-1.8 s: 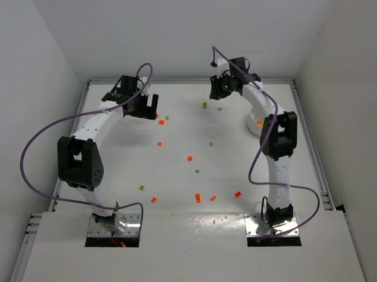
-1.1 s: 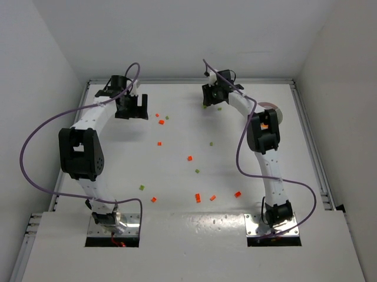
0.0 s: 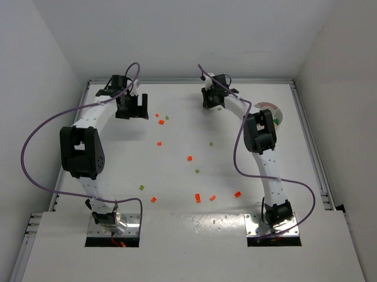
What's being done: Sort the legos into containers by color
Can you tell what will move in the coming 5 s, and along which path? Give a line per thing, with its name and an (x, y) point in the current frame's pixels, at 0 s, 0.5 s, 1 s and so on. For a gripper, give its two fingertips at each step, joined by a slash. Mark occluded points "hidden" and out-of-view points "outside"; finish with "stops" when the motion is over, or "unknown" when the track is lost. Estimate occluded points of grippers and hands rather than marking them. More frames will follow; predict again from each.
robot's right gripper: (205, 105)/(206, 104) (213, 103)/(215, 102) (251, 105)/(253, 103) (255, 111)/(256, 109) (254, 110)/(260, 104) (230, 110)/(234, 104) (215, 123)/(220, 116) (213, 125)/(218, 119) (214, 120)/(215, 119) (232, 112)/(234, 110) (256, 110)/(257, 108)

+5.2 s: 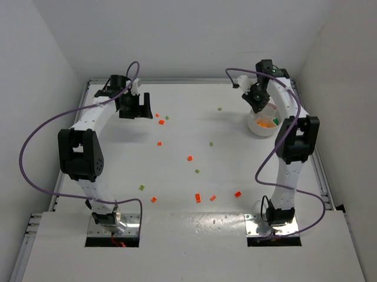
robot's right gripper: (256, 112)/(257, 110) (256, 111)/(259, 107) (226, 105)/(228, 101) (221, 110)/(224, 106) (216, 108)/(223, 105) (217, 108)/(224, 105) (217, 110)/(223, 108) (219, 109)/(221, 108) (229, 110)/(230, 109) (254, 106)/(254, 105) (254, 112)/(255, 110)

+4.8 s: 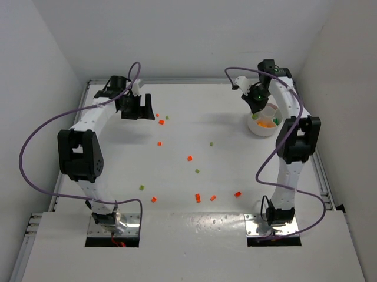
robot's right gripper: (254, 111)/(254, 110) (255, 115)/(257, 109) (239, 120)/(240, 116) (211, 150)/(213, 143) (209, 146)/(211, 139) (211, 147)/(212, 142) (213, 146)/(213, 144) (239, 120)/(240, 118) (257, 111)/(258, 109) (256, 115)/(258, 110) (228, 130)/(230, 124)

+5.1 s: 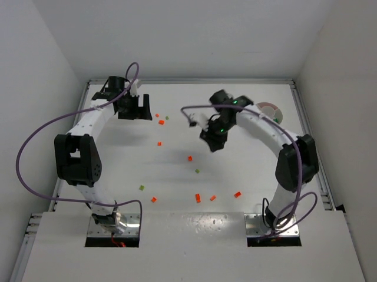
lime green lego: (197, 171) hidden hidden hidden hidden hidden hidden hidden hidden (254, 116) (254, 116)
robot's left gripper: (134, 118)/(152, 118) (127, 119)/(144, 119) (124, 121)/(142, 120) (125, 122)/(142, 121) (125, 122)/(142, 121) stops
robot's right gripper: (213, 149)/(214, 142) (203, 177)/(200, 169) (199, 179)/(193, 174) (197, 176)/(192, 171) (198, 174)/(193, 169) (199, 173)/(195, 169) (200, 170)/(199, 168) (240, 115)/(239, 113) (253, 113)/(253, 110) (257, 115)/(257, 110) (216, 127)/(216, 122)

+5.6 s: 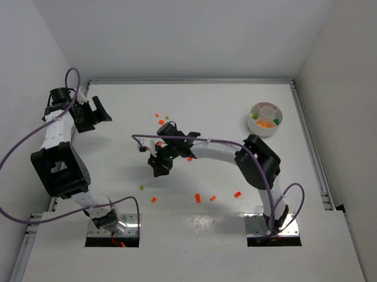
lime green lego: (142, 187) hidden hidden hidden hidden hidden (255, 113) stops
robot's left gripper: (96, 127)/(112, 119) (91, 137)/(107, 128) (87, 139)/(103, 130) (87, 140)/(103, 131) (94, 137)/(110, 130) (118, 129)/(135, 127) (117, 128)/(135, 127) (119, 128)/(136, 126) (113, 125)/(131, 121) (110, 126)/(128, 122) (109, 126)/(127, 122)
robot's right gripper: (155, 175)/(155, 168) (144, 196)/(145, 187) (141, 192)/(142, 183) (142, 188)/(142, 186) (192, 137)/(193, 135) (252, 103)/(253, 101) (255, 110)/(257, 108) (245, 109)/(248, 106) (174, 116)/(178, 112) (168, 114)/(174, 110) (166, 121)/(172, 117)

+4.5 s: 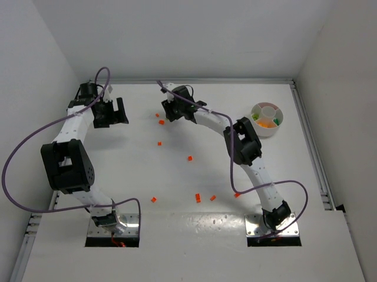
lime green lego: (167, 118) hidden hidden hidden hidden hidden hidden (258, 116) stops
robot's left gripper: (110, 126)/(128, 122) (109, 126)/(127, 122) (110, 127)/(128, 123) (110, 126)/(128, 122) (123, 122)/(140, 122) (141, 122)/(157, 127) (142, 125)/(158, 131) (142, 125)/(159, 132) (139, 120)/(157, 126) (148, 121)/(163, 129) (146, 123)/(161, 131)
robot's right gripper: (167, 116)/(173, 112) (166, 121)/(172, 117) (166, 117)/(170, 115) (168, 116)/(169, 115) (197, 108)/(197, 108) (250, 119)/(250, 118) (257, 115)/(258, 115) (254, 114)/(260, 108) (248, 111)/(259, 97) (256, 183)/(253, 168) (246, 172)/(241, 158)

